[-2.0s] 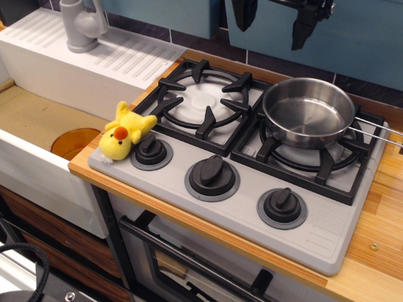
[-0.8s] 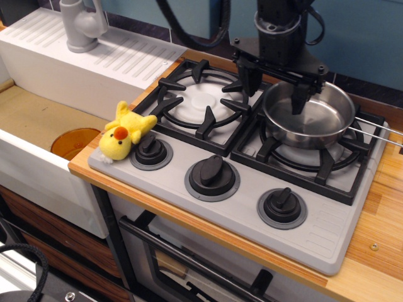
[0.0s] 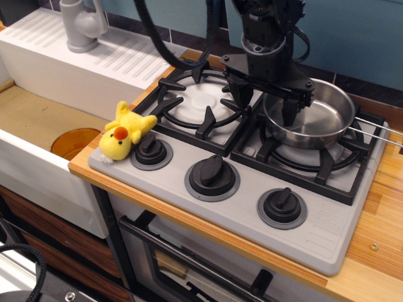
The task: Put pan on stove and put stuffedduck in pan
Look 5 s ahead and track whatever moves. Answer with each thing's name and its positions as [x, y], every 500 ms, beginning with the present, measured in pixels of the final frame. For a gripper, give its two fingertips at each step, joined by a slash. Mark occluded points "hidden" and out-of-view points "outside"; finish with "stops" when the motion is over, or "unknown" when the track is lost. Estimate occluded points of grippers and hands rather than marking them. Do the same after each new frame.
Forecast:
silver metal pan: [310, 114] [311, 114] [312, 116] [291, 101] [295, 57] [248, 45] [230, 48] [212, 46] [198, 57] [185, 74] [191, 77]
black robot gripper: [242, 108]/[288, 125] [252, 112]/[285, 126] [263, 106]/[272, 111] [247, 86]/[256, 91] [246, 36]/[258, 40] [202, 27]/[213, 31] [186, 30]/[195, 35] [171, 33]/[179, 38] [161, 47]/[169, 51] [150, 49]/[164, 57] [155, 36]/[188, 56]

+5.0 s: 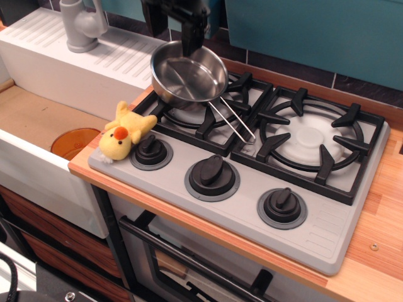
yellow stuffed duck: [125, 133] [125, 133] [125, 133] [125, 133] [125, 133] [125, 133] [125, 133] [125, 133] [125, 133] [120, 128] [115, 124]
black robot gripper: [155, 36]/[188, 56] [145, 2]/[180, 22] [150, 0]/[186, 13] [150, 3]/[188, 19] [128, 16]/[169, 40] [98, 57]/[139, 81] [77, 93]/[119, 118] [88, 118]/[127, 141] [105, 132]/[134, 151] [102, 128]/[125, 143] [100, 123]/[117, 136]

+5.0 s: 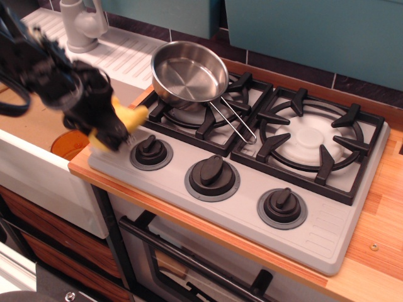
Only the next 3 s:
yellow stuffed duck: [115, 124] [93, 60] [142, 18] [172, 23] [208, 78] [206, 81] [205, 83]
black robot gripper: [100, 123]/[117, 136] [73, 67]/[92, 84] [119, 26]/[139, 43] [140, 18]/[165, 35] [147, 13]/[184, 37] [146, 17]/[184, 41] [144, 21]/[183, 45]

